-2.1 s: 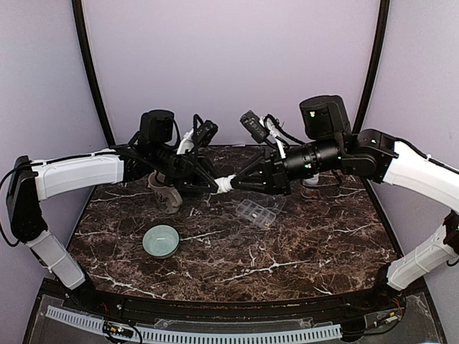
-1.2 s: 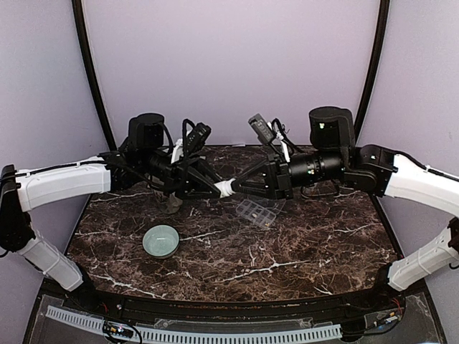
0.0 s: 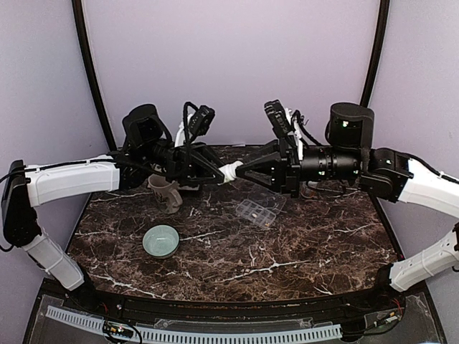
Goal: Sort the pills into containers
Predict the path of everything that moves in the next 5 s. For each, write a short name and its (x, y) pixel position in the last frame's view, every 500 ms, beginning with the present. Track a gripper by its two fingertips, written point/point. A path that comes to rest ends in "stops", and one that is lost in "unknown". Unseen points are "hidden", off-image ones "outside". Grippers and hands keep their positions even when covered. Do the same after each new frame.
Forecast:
small white pill bottle: (230, 171) (235, 169) (235, 159) (232, 144) (231, 151) (232, 160) (234, 167) (236, 173) (241, 174) (239, 163) (234, 144)
robot's left gripper: (231, 176)/(224, 179) (237, 173)/(229, 175) (236, 173)/(228, 175) (235, 149)/(230, 156) (238, 152)/(241, 160) (229, 170)/(234, 178) (227, 172)/(233, 179) (234, 173)/(239, 181) (240, 174)/(245, 182) (238, 160)/(244, 168) (235, 148)/(240, 156)
robot's right gripper: (233, 175)/(234, 168) (239, 174)/(241, 166) (237, 173)/(238, 165) (231, 148)/(234, 144) (226, 147)/(230, 146) (225, 169)/(230, 168) (223, 171)/(229, 171) (224, 174)/(236, 173) (231, 176)/(243, 174) (240, 187)/(252, 183) (256, 192)/(267, 184)

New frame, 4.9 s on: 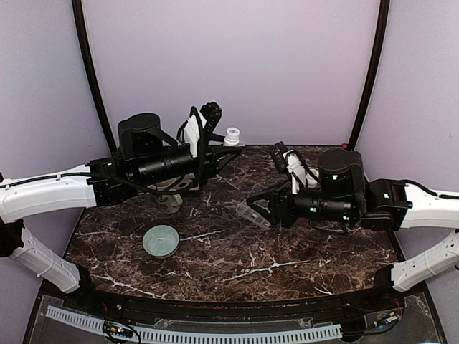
small white pill bottle: (232, 140) (239, 158) (244, 180) (244, 182) (244, 183) (244, 185) (245, 179) (246, 172) (245, 168) (244, 163) (242, 168)
robot's left gripper: (234, 142)/(239, 149) (241, 162)/(244, 170) (248, 187)/(248, 194) (249, 193)/(247, 200) (250, 192)/(248, 200) (249, 194)/(247, 201) (250, 193)/(248, 201) (250, 178)/(253, 185) (245, 170)/(251, 177) (246, 162)/(252, 169) (241, 172)/(242, 179)
robot's right gripper: (247, 201)/(259, 193) (261, 178)/(272, 166) (251, 182)/(261, 169) (248, 180)/(255, 169) (244, 183)/(250, 173) (243, 183)/(247, 175) (243, 181)/(246, 176) (244, 167)/(249, 165) (240, 161)/(247, 160) (241, 160)/(254, 157) (251, 165)/(261, 156)

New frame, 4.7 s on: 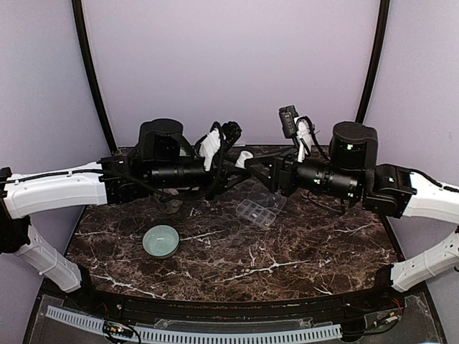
small white pill bottle: (243, 161) (242, 172) (241, 183) (241, 186) (241, 185) (241, 178) (242, 161) (241, 158) (242, 166) (244, 177) (245, 177)
robot's left gripper: (245, 165)/(249, 173) (246, 179)/(244, 186) (246, 195)/(243, 201) (246, 195)/(243, 201) (246, 195)/(242, 201) (247, 187)/(245, 193) (240, 164)/(246, 171) (248, 165)/(253, 172) (244, 169)/(247, 176) (248, 182)/(248, 190) (248, 183)/(248, 191)
robot's right gripper: (245, 163)/(257, 157) (250, 169)/(258, 159) (245, 179)/(251, 168) (241, 183)/(247, 173) (239, 181)/(241, 177) (238, 176)/(241, 172) (234, 157)/(240, 155) (234, 154)/(248, 151) (240, 154)/(252, 149) (238, 163)/(249, 158) (237, 171)/(242, 168)

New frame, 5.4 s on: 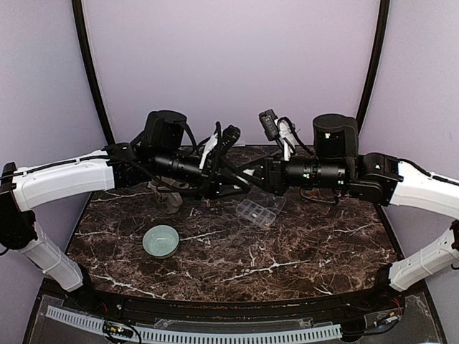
small white pill bottle: (245, 177) (245, 175) (266, 182) hidden hidden hidden hidden hidden (326, 199) hidden hidden
robot's left gripper: (248, 182)/(248, 189) (247, 179)/(248, 197) (228, 180)/(238, 197) (223, 174)/(236, 189) (222, 175)/(235, 190) (221, 173)/(234, 188) (220, 178)/(232, 193) (219, 180)/(232, 195) (219, 183)/(231, 197) (225, 203)/(231, 208) (234, 218)/(236, 220)
robot's right gripper: (237, 170)/(242, 167) (239, 164)/(244, 162) (261, 172)/(267, 170) (313, 193)/(319, 192) (329, 196)/(335, 196) (327, 193)/(332, 194) (325, 189)/(331, 190) (323, 191)/(332, 192) (327, 178)/(337, 180) (305, 179)/(313, 180) (291, 199)/(296, 200)

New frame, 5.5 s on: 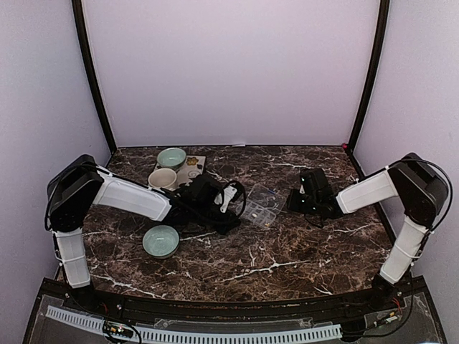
clear plastic pill organizer: (260, 207) (260, 207) (259, 207) (256, 207) (255, 205) (256, 204) (255, 202) stops
robot's left gripper: (237, 222)/(240, 223) (239, 226)/(241, 227) (238, 221)/(240, 222) (236, 218)/(238, 220) (234, 216)/(236, 217) (231, 213)/(233, 214) (231, 210)/(233, 211) stops
robot's right gripper: (288, 199)/(292, 200) (288, 198)/(291, 199) (281, 195)/(285, 196) (276, 196)/(280, 197) (272, 197)/(275, 197) (277, 193)/(287, 195) (274, 194)/(283, 197) (268, 192)/(275, 194) (262, 196)/(270, 198) (257, 200)/(267, 199) (256, 200)/(267, 198)

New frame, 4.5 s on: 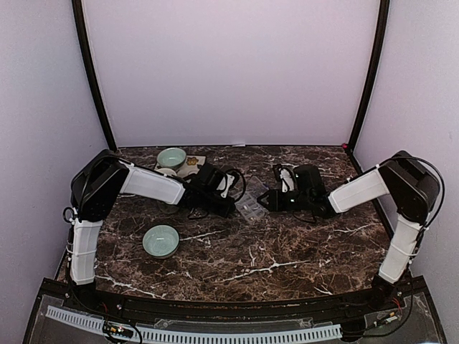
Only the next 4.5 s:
robot's right gripper: (258, 200)/(267, 199) (257, 200)/(267, 198) (254, 202)/(266, 199) (250, 203)/(264, 199) (248, 206)/(262, 201) (244, 208)/(258, 202) (241, 210)/(255, 204) (238, 216)/(252, 211) (238, 212)/(250, 211) (243, 209)/(251, 210)

